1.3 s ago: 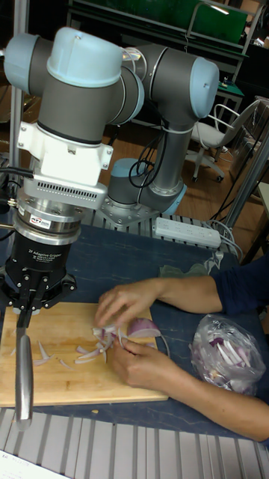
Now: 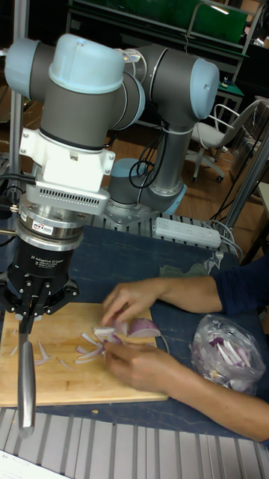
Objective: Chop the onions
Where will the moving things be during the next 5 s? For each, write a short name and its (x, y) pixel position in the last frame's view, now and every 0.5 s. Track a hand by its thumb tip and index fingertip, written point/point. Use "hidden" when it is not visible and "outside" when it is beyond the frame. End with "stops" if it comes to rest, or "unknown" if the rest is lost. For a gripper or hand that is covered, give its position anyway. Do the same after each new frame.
pile of red onion slices: (103, 342) (104, 343) (104, 343) (104, 343) (104, 343) (104, 343) (104, 343) (103, 343) (99, 346) (96, 344) (92, 342)
thin onion slivers: (42, 355) (42, 355) (42, 355) (42, 355) (42, 355) (42, 355) (53, 354) (64, 353) (71, 352) hidden hidden
human hand on the left: (106, 344)/(106, 351) (143, 324)/(135, 325) (183, 381)/(177, 387) (165, 378)/(159, 386) (133, 360)/(126, 370) (101, 341)/(93, 354) (74, 344)/(67, 349) (57, 345)/(49, 345) (77, 342)/(69, 341) (84, 337)/(74, 339) (88, 330)/(76, 338)
human hand on the right: (117, 320)/(103, 324) (130, 274)/(129, 285) (193, 266)/(190, 276) (201, 276)/(198, 286) (195, 292)/(192, 301) (190, 307)/(187, 316) stops

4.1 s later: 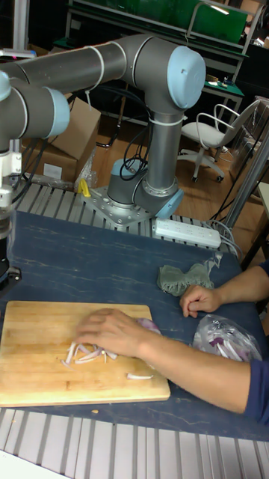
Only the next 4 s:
pile of red onion slices: (98, 346) (95, 344) (92, 341) (110, 340) (162, 341) (214, 341) (225, 341) stops
human hand on the left: (81, 342)/(73, 341) (85, 335)/(75, 339) (89, 329)/(76, 337) (98, 333)/(86, 344) (117, 351)/(107, 362) (136, 368)/(129, 380) (134, 366)/(127, 379) (126, 356)/(116, 371) (117, 346)/(105, 363)

